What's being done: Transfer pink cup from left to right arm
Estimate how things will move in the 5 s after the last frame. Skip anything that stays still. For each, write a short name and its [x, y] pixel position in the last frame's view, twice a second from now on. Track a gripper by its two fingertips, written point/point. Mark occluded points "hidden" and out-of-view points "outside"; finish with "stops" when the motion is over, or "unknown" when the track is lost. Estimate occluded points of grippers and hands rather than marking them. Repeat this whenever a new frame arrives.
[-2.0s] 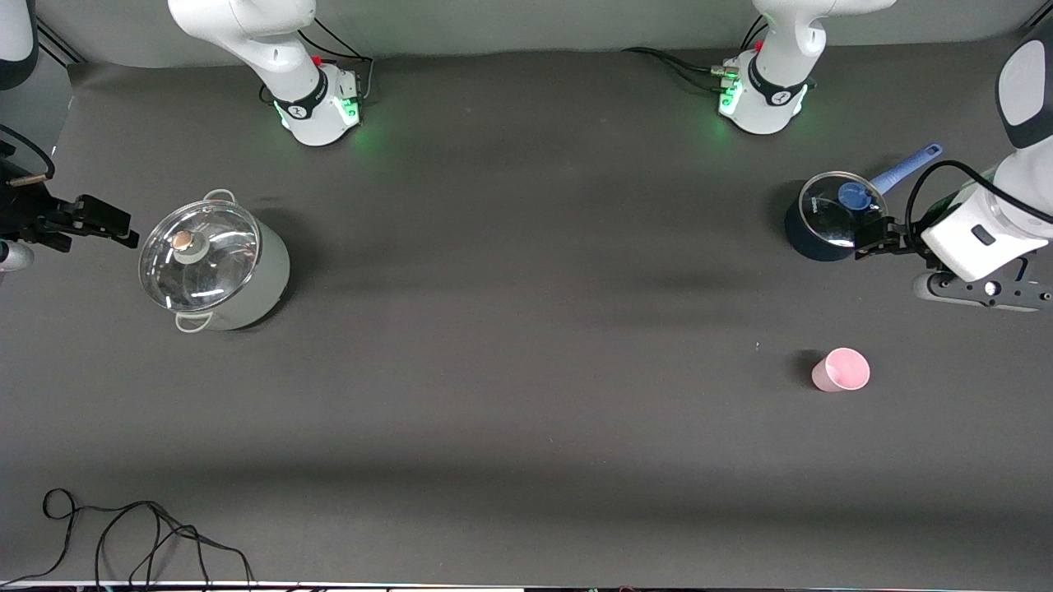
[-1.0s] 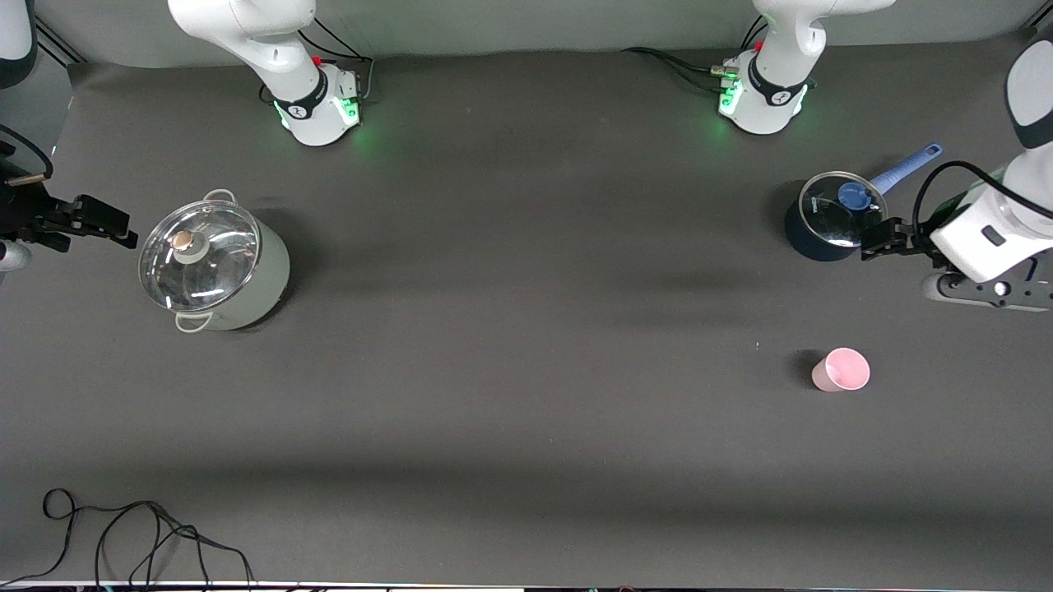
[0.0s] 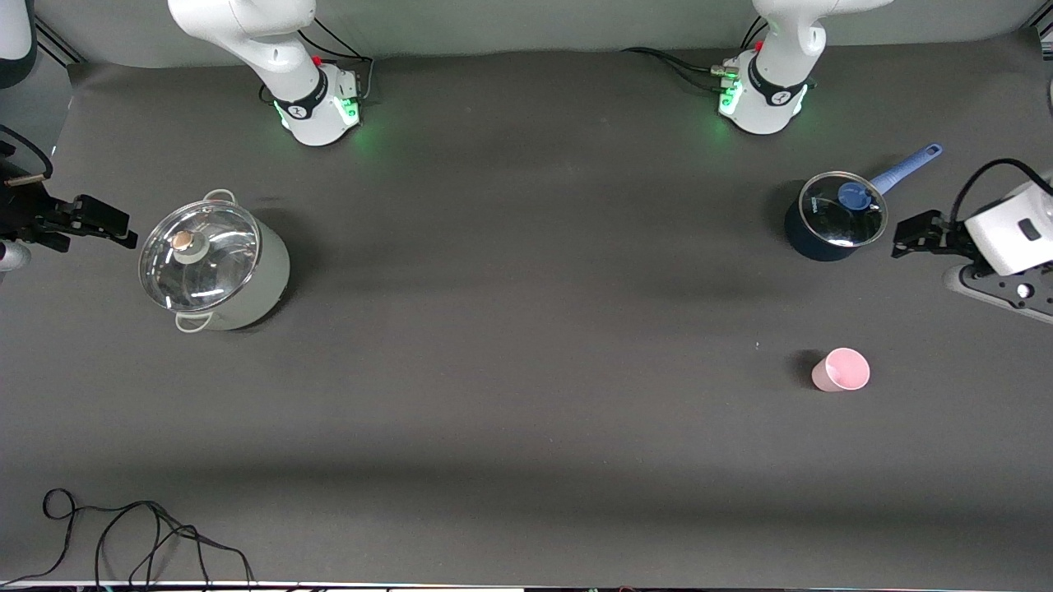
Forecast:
pink cup: [841, 370] [841, 370] [841, 370] [841, 370] [841, 370] [841, 370] [841, 370] [841, 370] [821, 369] [802, 376] [761, 387]
robot's left gripper: [898, 253]/[962, 275] [938, 266]/[996, 309] [980, 272]/[1019, 327] [975, 292]/[996, 347] [932, 323]/[948, 372] [892, 336]/[908, 380] [857, 340]/[874, 383] [827, 349]/[842, 393] [799, 361]/[810, 397] [790, 367]/[800, 399] [748, 371]/[756, 407]

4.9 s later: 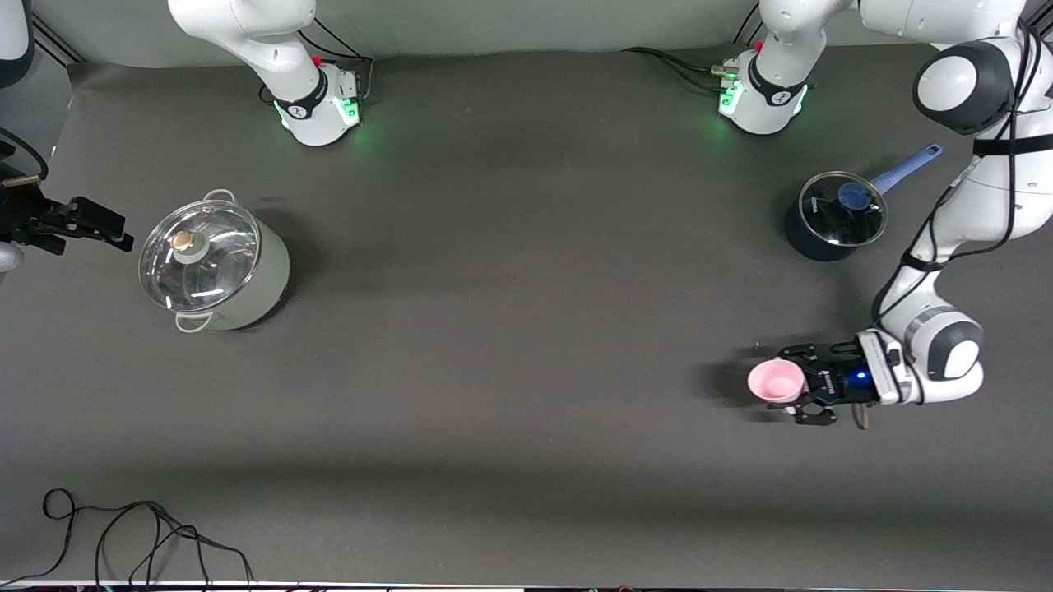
pink cup: [775, 381] [697, 411] [619, 440] [521, 411] [420, 373] [382, 335] stops
robot's left gripper: [758, 371]/[767, 406] [681, 395]/[690, 433] [603, 428]/[617, 470] [505, 420]/[526, 463] [391, 364]/[417, 405] [356, 321]/[383, 360] stops
robot's right gripper: [65, 248]/[128, 246] [65, 248]/[128, 245] [68, 246]/[129, 248] [89, 212]/[124, 244] [109, 208]/[136, 241] [124, 216]/[153, 246] [189, 257]/[226, 290] [275, 292]/[311, 331] [323, 302]/[357, 343] [332, 308]/[366, 349] [336, 301]/[367, 336]

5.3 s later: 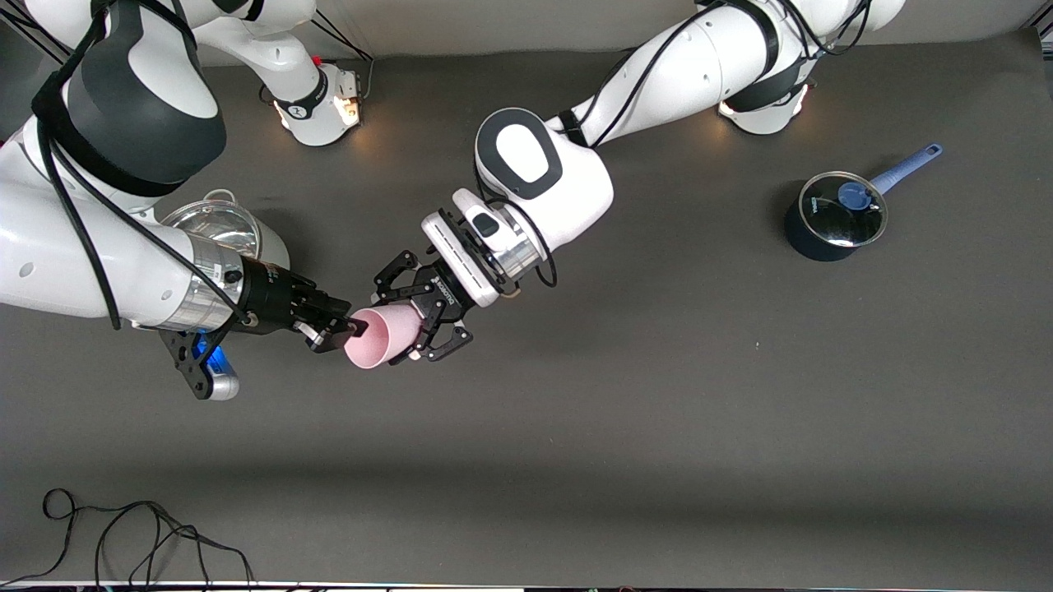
pink cup: [382, 334] [382, 334] [388, 341] [317, 366] [247, 391] [175, 413] [97, 413] [116, 414] [167, 417] [199, 423] [213, 422]
robot's left gripper: [358, 324]/[385, 364] [354, 320]/[381, 360] [364, 326]/[403, 381] [391, 352]/[426, 409] [517, 394]/[535, 461] [690, 346]/[689, 412] [819, 283]/[829, 349] [884, 262]/[931, 322] [864, 277]/[938, 301] [860, 264]/[932, 276] [847, 264]/[918, 277]
robot's right gripper: [347, 310]/[364, 329] [355, 318]/[357, 321] [361, 324]/[363, 326] [324, 355]/[325, 357] [236, 387]/[237, 389] [145, 400]/[148, 402] [51, 407]/[54, 407] [77, 416]/[80, 416] [139, 427]/[141, 427] [180, 422]/[182, 422] [191, 428]/[193, 427]

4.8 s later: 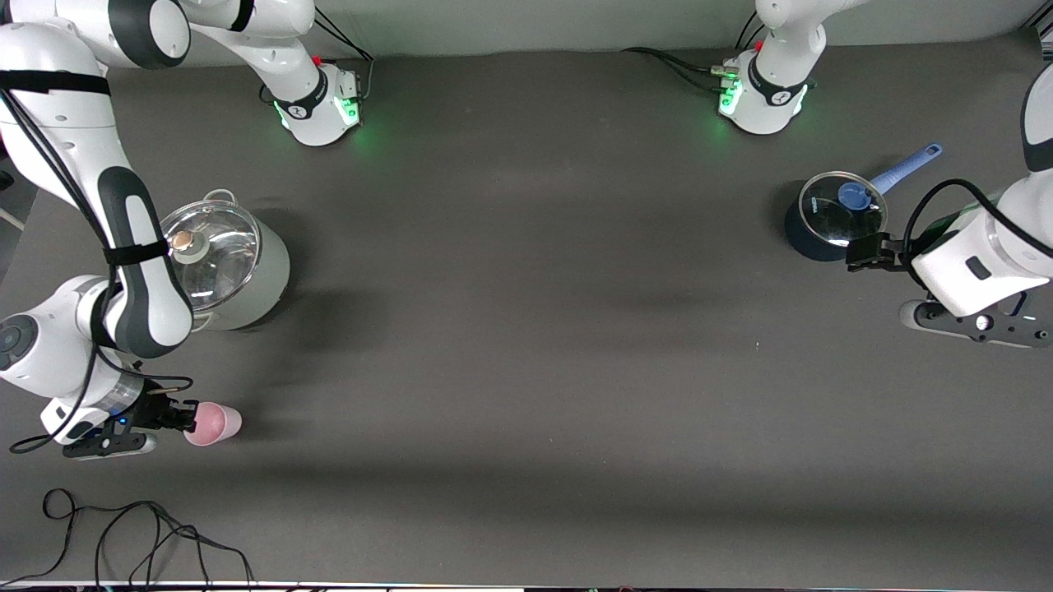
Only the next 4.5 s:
robot's left gripper: [854, 265]/[924, 276] [826, 262]/[897, 276] [836, 272]/[909, 281] [871, 267]/[947, 271] [894, 270]/[963, 278] [884, 266]/[953, 276] [893, 267]/[963, 276] [893, 267]/[962, 276] [891, 267]/[959, 276] [883, 267]/[952, 277]
robot's right gripper: [188, 427]/[191, 426] [188, 428]/[196, 427] [166, 425]/[204, 421] [147, 416]/[193, 409] [84, 350]/[136, 339] [69, 278]/[129, 268] [72, 254]/[135, 246] stops

